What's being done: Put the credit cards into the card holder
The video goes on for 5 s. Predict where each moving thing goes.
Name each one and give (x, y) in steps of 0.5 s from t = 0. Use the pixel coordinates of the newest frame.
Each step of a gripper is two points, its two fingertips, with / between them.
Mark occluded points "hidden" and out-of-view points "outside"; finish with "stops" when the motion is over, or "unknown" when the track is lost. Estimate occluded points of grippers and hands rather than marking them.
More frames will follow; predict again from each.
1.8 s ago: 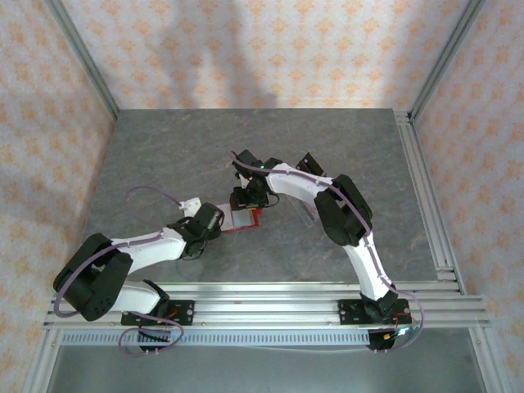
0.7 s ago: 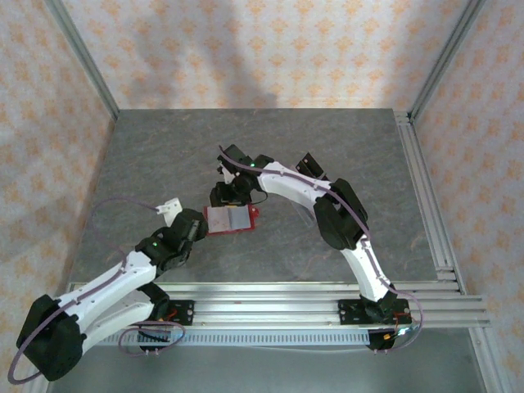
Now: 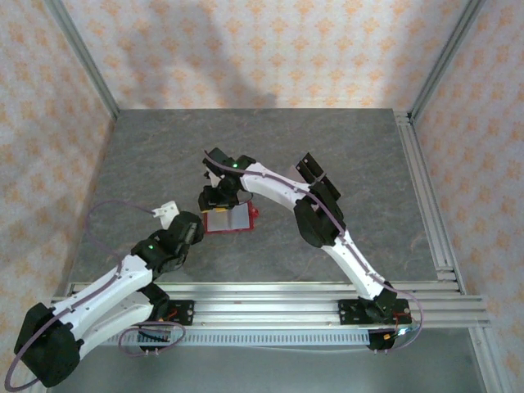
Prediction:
pale pink credit card: (296, 180) (296, 180) (296, 180) (296, 180) (295, 179) (294, 179) (293, 178) (277, 186) (260, 194) (244, 201) (240, 207)
robot's left gripper: (177, 229)/(194, 221) (185, 223)/(203, 217) (192, 215)/(210, 211) (195, 215)/(213, 211) (195, 214)/(213, 209) (196, 214)/(214, 209) (197, 214)/(215, 209) (197, 214)/(215, 210) (196, 216)/(214, 212) (196, 219)/(214, 216) (192, 220)/(210, 217)
robot's right gripper: (204, 211)/(216, 210) (249, 169)/(262, 170) (292, 179)/(303, 174) (293, 175)/(303, 171) (294, 179)/(301, 175) (295, 178)/(299, 176) (295, 177)/(296, 176) (293, 174)/(293, 174) (272, 172)/(272, 172) (248, 202)/(248, 202) (238, 201)/(238, 201)

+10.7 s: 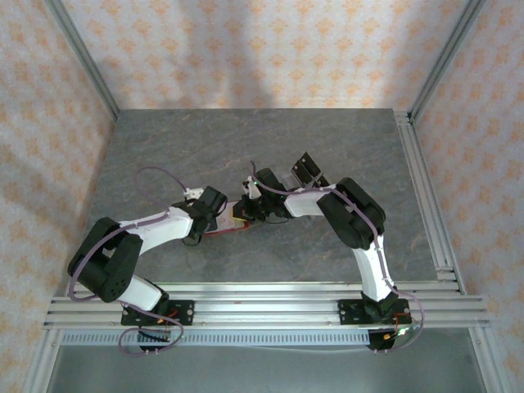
red card holder: (224, 218) (224, 218) (224, 220) (227, 220) (235, 220) stops
robot's left gripper: (189, 222)/(206, 219) (189, 222)/(206, 219) (182, 218)/(200, 213) (177, 228)/(194, 222) (179, 229)/(196, 224) (184, 227)/(201, 221) stops
robot's right gripper: (232, 217)/(232, 217) (229, 217)/(229, 217) (230, 219)/(230, 219) (224, 217)/(234, 219) (230, 217)/(243, 217) (245, 207)/(245, 207) (247, 213)/(247, 213) (243, 218)/(243, 218) (235, 219)/(235, 219) stops

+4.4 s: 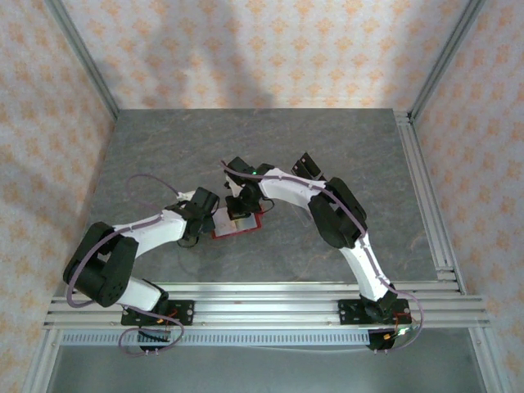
red card holder: (235, 220) (235, 220) (234, 221) (235, 221) (238, 219) (242, 219) stops
pale pink credit card: (224, 221) (224, 221) (224, 221) (224, 221) (227, 220) (231, 219) stops
robot's left gripper: (188, 226)/(205, 221) (188, 226)/(204, 221) (188, 227)/(204, 222) (188, 227)/(204, 222) (188, 227)/(204, 222) (188, 226)/(205, 221) (195, 220)/(211, 217) stops
robot's right gripper: (233, 219)/(233, 219) (237, 215)/(237, 215) (232, 217)/(232, 217) (232, 217)/(232, 217) (241, 215)/(241, 215) (253, 214)/(253, 214) (250, 212)/(250, 212) (243, 216)/(243, 216) (245, 213)/(245, 213) (247, 217)/(247, 217) (245, 216)/(250, 215)

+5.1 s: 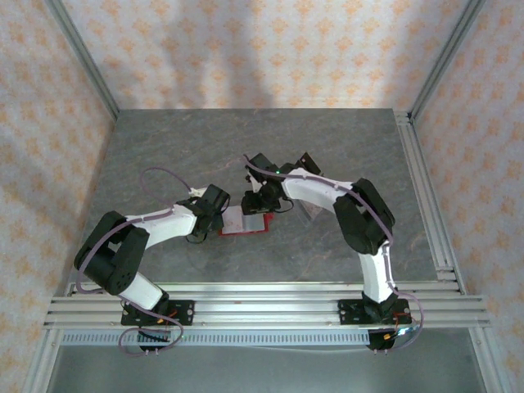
robot's left gripper: (198, 222)/(214, 219) (198, 222)/(214, 219) (198, 222)/(214, 219) (198, 222)/(214, 219) (198, 222)/(214, 219) (198, 222)/(214, 219) (198, 222)/(214, 219) (198, 222)/(214, 219) (197, 221)/(214, 218) (209, 221)/(225, 219) (216, 225)/(232, 224)
robot's right gripper: (247, 213)/(256, 212) (252, 209)/(263, 207) (251, 208)/(262, 205) (250, 211)/(261, 208) (253, 211)/(264, 207) (248, 211)/(259, 206) (251, 213)/(260, 210) (247, 216)/(250, 215) (241, 217)/(245, 217) stops

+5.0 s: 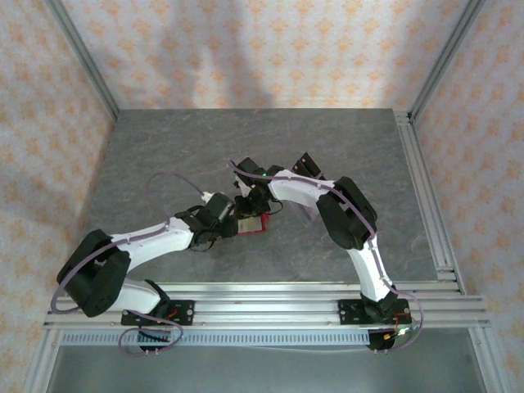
robot's left gripper: (216, 225)/(232, 224) (215, 229)/(231, 228) (214, 228)/(230, 227) (214, 226)/(230, 226) (207, 219)/(224, 218) (202, 219)/(220, 217) (203, 223)/(221, 221) (206, 219)/(224, 217) stops
robot's right gripper: (240, 218)/(244, 217) (238, 214)/(246, 213) (239, 207)/(250, 208) (237, 212)/(248, 213) (223, 208)/(233, 210) (215, 210)/(225, 211) (251, 174)/(262, 175) (304, 193)/(313, 190) (310, 200)/(317, 198) (313, 201)/(314, 200) (308, 201)/(308, 201)

